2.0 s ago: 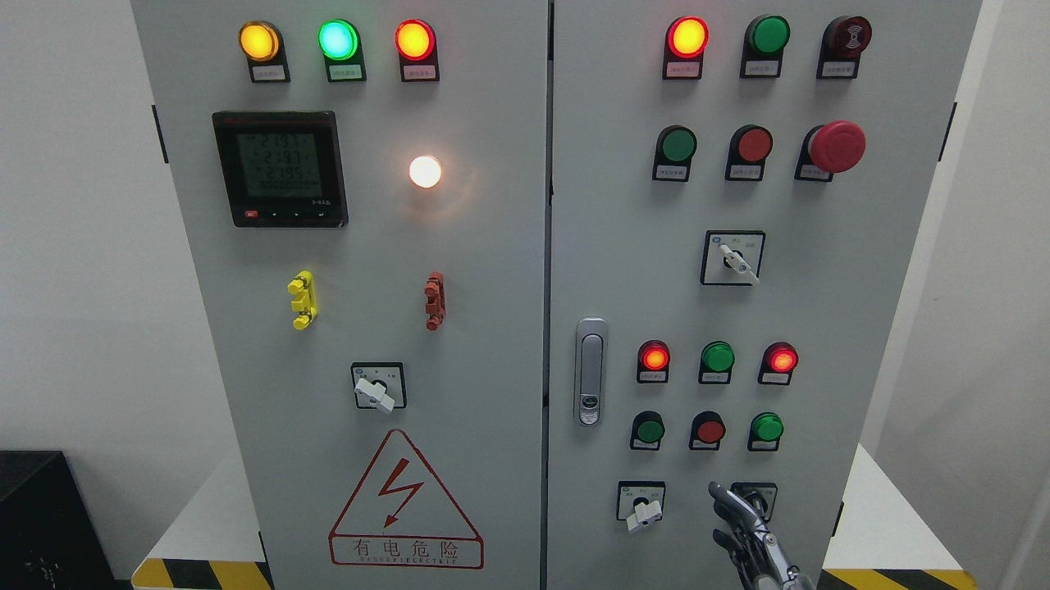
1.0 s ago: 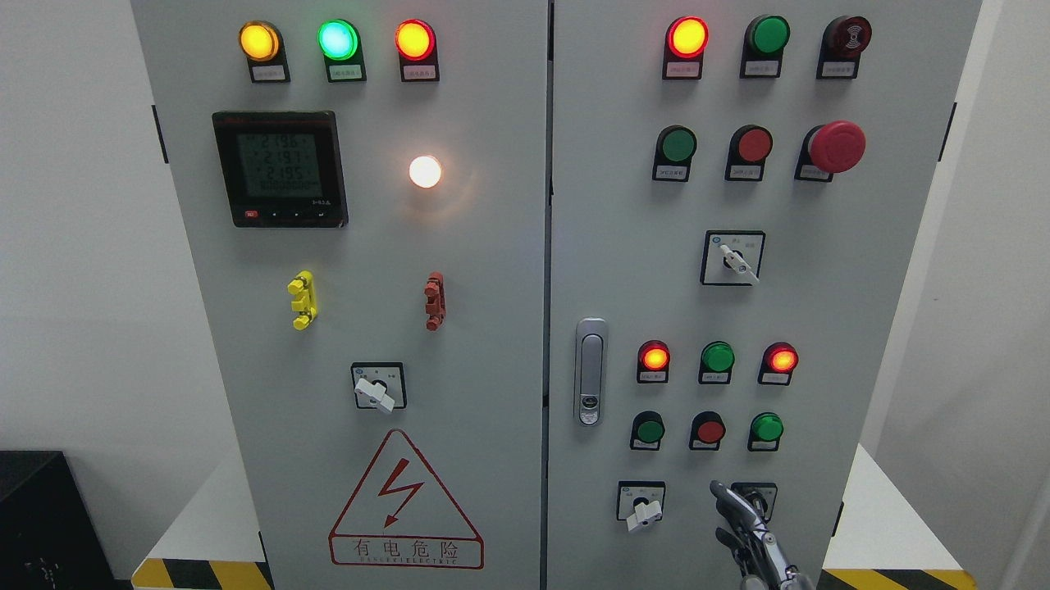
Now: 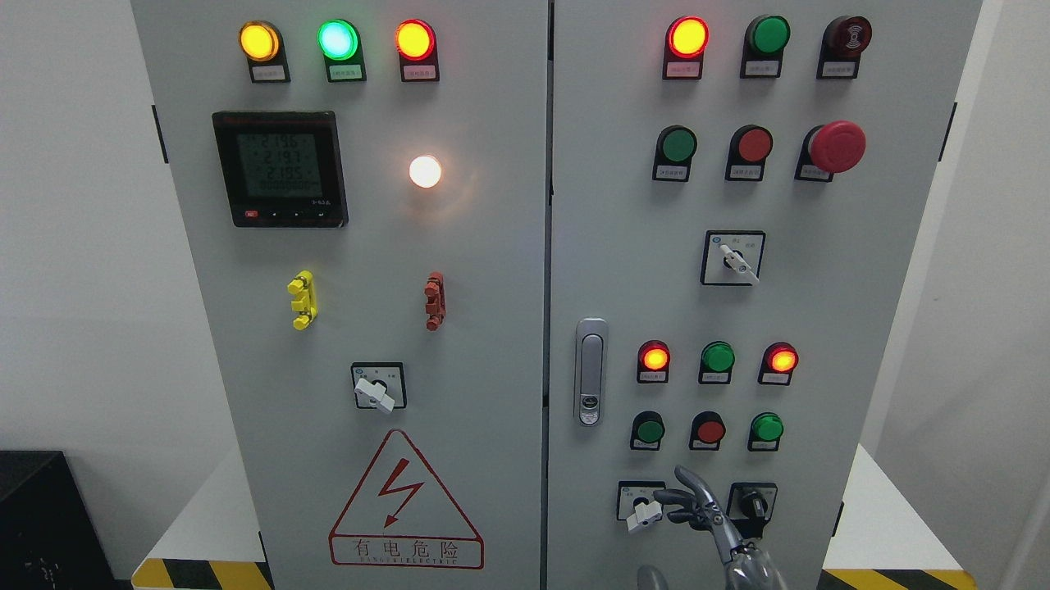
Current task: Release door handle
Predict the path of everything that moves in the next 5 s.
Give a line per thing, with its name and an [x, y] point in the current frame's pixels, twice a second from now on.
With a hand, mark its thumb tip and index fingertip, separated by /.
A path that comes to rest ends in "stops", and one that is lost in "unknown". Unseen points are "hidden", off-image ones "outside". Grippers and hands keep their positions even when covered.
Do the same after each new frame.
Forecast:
grey robot hand: [645, 570]/[679, 470] [597, 571]/[640, 466] [578, 566]/[623, 464] [565, 540]/[610, 441] [553, 530]/[594, 431] [545, 516]/[586, 418] [540, 506]/[583, 410] [541, 499]/[585, 406] [544, 494]/[587, 404] stops

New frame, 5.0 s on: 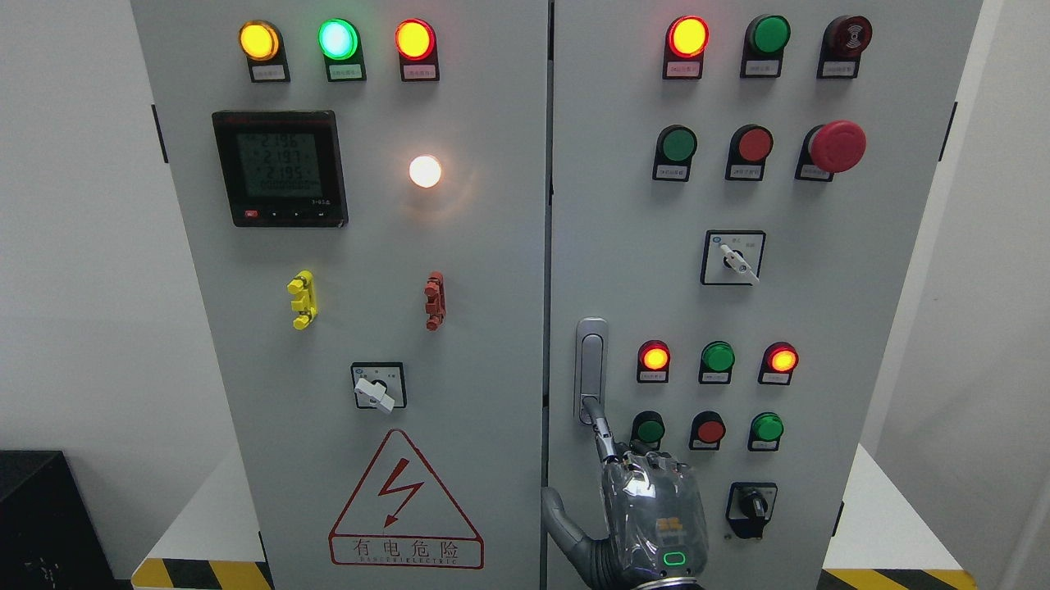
robot's right hand: [579, 491] [582, 493] [579, 498] [578, 500] [579, 502] [579, 503] [579, 505] [579, 506] [579, 509] stops

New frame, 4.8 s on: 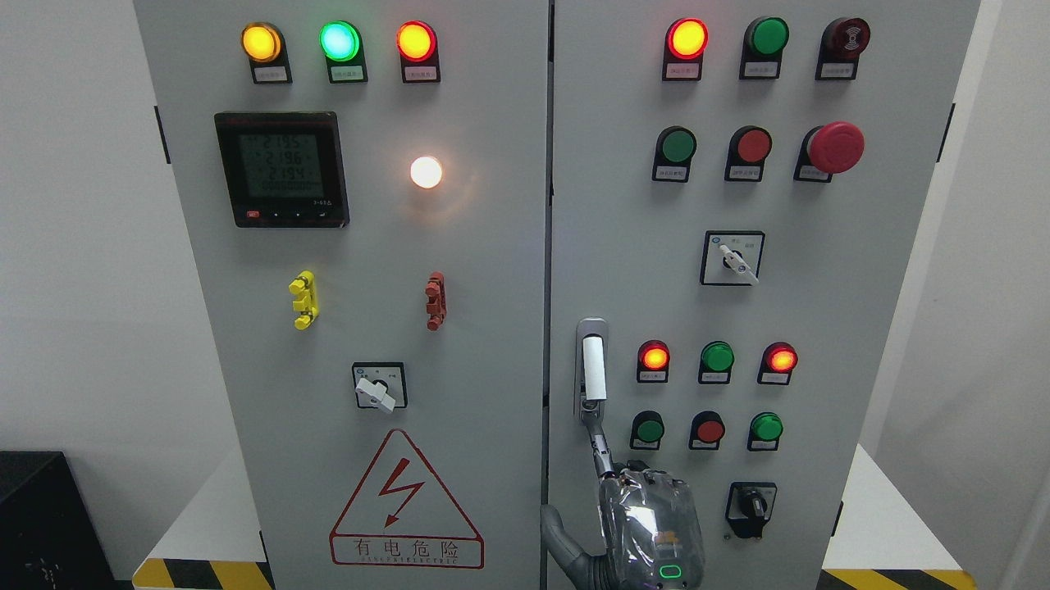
grey robot hand: [546, 508]/[589, 413] [546, 508]/[589, 413] [546, 508]/[589, 413] [546, 507]/[590, 412] [548, 503]/[592, 409] [550, 496]/[595, 405] [554, 489]/[592, 425] [556, 485]/[592, 457] [555, 480]/[595, 472] [555, 472]/[598, 472] [557, 459]/[601, 462]

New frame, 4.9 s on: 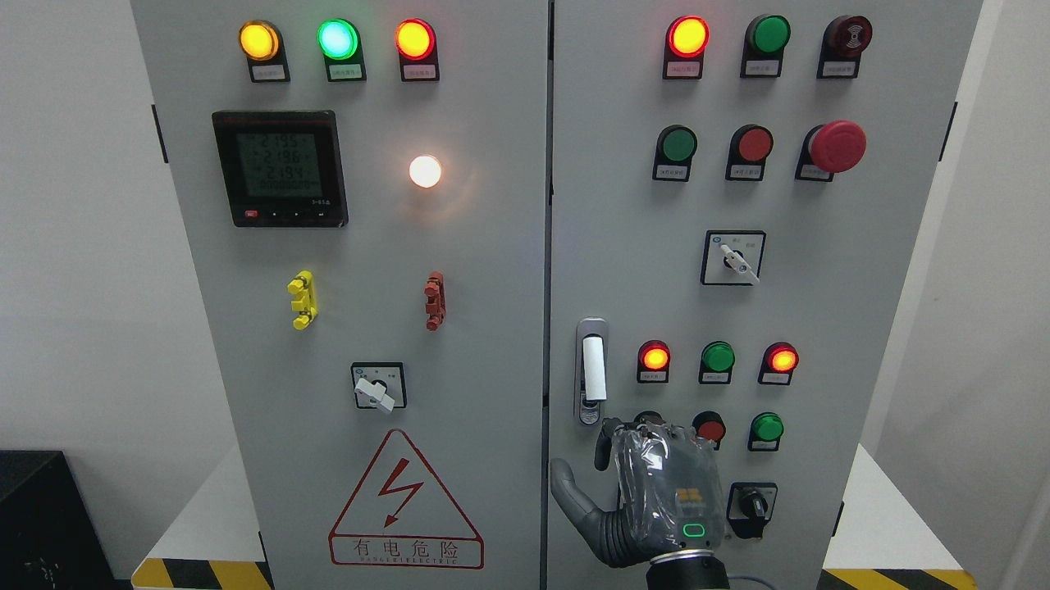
grey robot hand: [556, 462]/[600, 465] [563, 443]/[605, 446] [570, 427]/[611, 429] [576, 413]/[616, 417] [579, 406]/[618, 411] [579, 401]/[619, 406] stops

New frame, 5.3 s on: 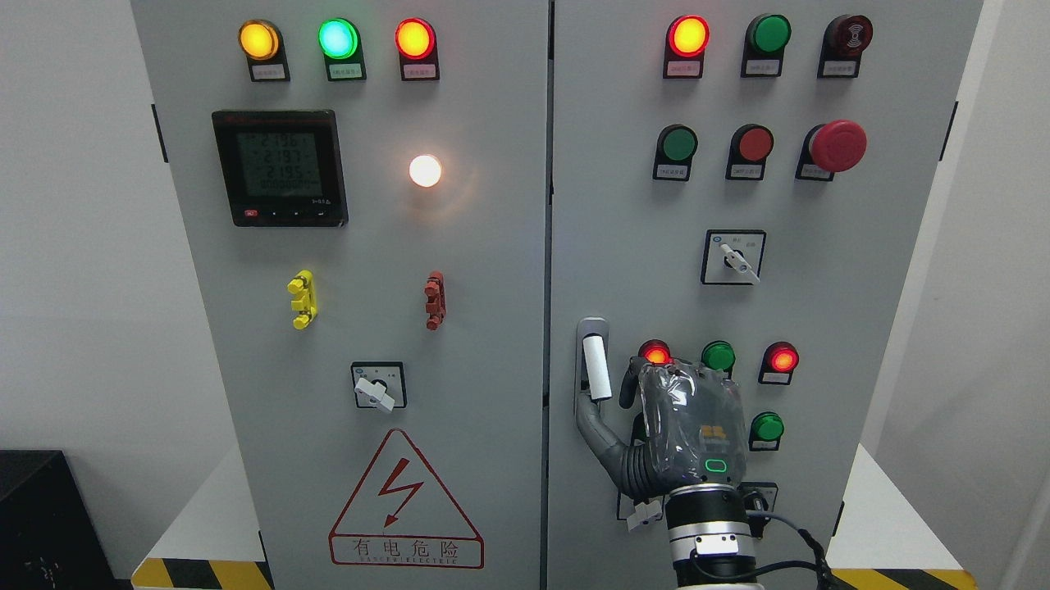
grey robot hand: [584, 393]/[625, 405] [585, 392]/[626, 405] [587, 391]/[626, 405] [587, 390]/[627, 405] [587, 390]/[627, 405] [591, 388]/[628, 405] [592, 388]/[630, 405] [594, 390]/[632, 405] [597, 391]/[633, 405] stops

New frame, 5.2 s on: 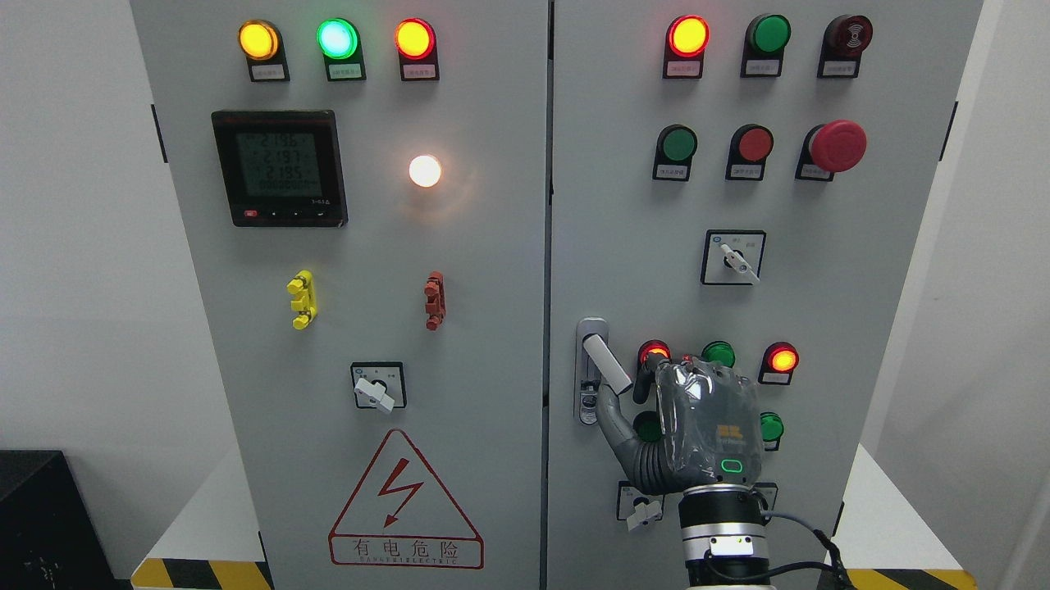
grey robot hand: [605, 385]/[638, 400] [607, 385]/[641, 398] [610, 386]/[643, 400] [612, 385]/[646, 399] [616, 383]/[649, 394] [618, 379]/[651, 391] [619, 376]/[653, 387] [620, 373]/[654, 384] stops

